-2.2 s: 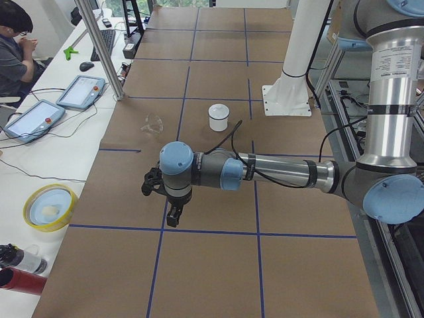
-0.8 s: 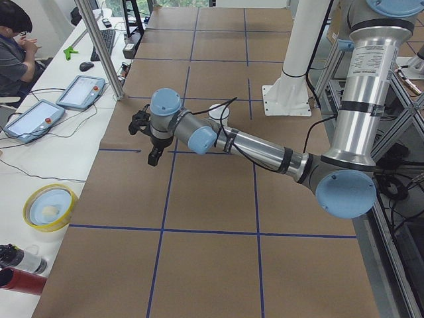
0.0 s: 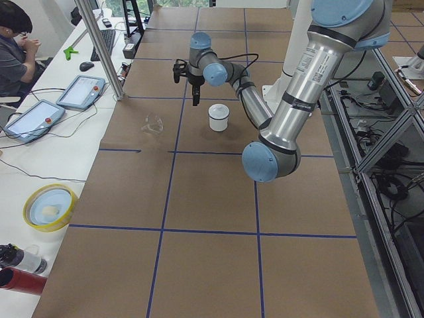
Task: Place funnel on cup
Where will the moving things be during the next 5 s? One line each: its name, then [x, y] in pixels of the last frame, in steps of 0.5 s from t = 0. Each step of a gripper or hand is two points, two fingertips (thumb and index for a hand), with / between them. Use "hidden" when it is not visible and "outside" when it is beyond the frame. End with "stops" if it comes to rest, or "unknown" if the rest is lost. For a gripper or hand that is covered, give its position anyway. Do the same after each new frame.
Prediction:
white round lid: [219, 111] [219, 111] [219, 111] [218, 110] [218, 110] [219, 115] [222, 123] [225, 131] [227, 137] [230, 140] [232, 142]
robot's left gripper: [195, 107]/[195, 93] [212, 105]/[209, 93] [218, 111]/[215, 99] [219, 111]/[217, 101] [219, 110]/[218, 103] [219, 111]/[218, 106] [218, 103]/[218, 98] [222, 121]/[222, 116] [229, 141]/[229, 136] [233, 143]/[232, 138] [231, 141]/[230, 129]

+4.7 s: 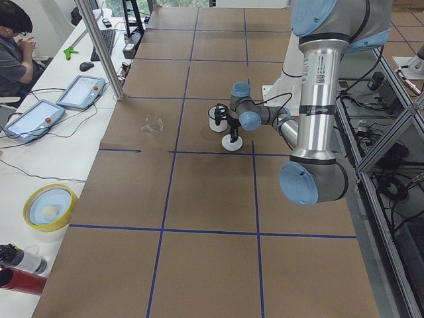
clear funnel: [153, 125] [153, 125] [153, 125] [153, 125] [153, 125] [153, 125] [153, 124] [153, 118] [162, 91] [185, 89] [211, 90]
person's left hand in image: [26, 39]/[30, 40] [26, 41]/[30, 42] [27, 42]/[32, 42] [28, 42]/[33, 43] [29, 38]/[35, 39] [30, 34]/[37, 35] [31, 31]/[38, 32] [33, 37]/[38, 36] [39, 47]/[45, 49] outside outside
person's right hand in image: [30, 39]/[35, 39] [32, 41]/[37, 43] [33, 42]/[39, 44] [35, 43]/[42, 45] [40, 44]/[47, 47] [46, 45]/[53, 49] [49, 45]/[56, 48] [39, 35]/[43, 36] [45, 42]/[50, 48] [42, 43]/[48, 47] [39, 44]/[45, 46]
robot's left gripper: [232, 142]/[232, 135] [223, 132]/[221, 118] [196, 110]/[188, 95] [173, 110]/[162, 97] [161, 118]/[149, 106] [155, 124]/[143, 112] [151, 121]/[146, 115] [146, 110]/[145, 109] [154, 82]/[153, 82] [182, 68]/[182, 67] [212, 77]/[212, 77]

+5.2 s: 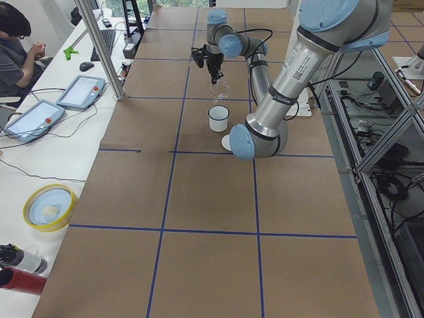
clear funnel: [219, 90] [219, 98] [219, 105] [219, 110] stops
robot's left gripper: [214, 84]/[214, 83] [215, 97]/[215, 96] [216, 103]/[216, 102] [219, 105]/[219, 104] [219, 106]/[218, 104] [219, 105]/[215, 94] [197, 111]/[199, 98] [177, 154]/[185, 137] [182, 217]/[191, 195] [197, 236]/[202, 212] [197, 238]/[202, 213]

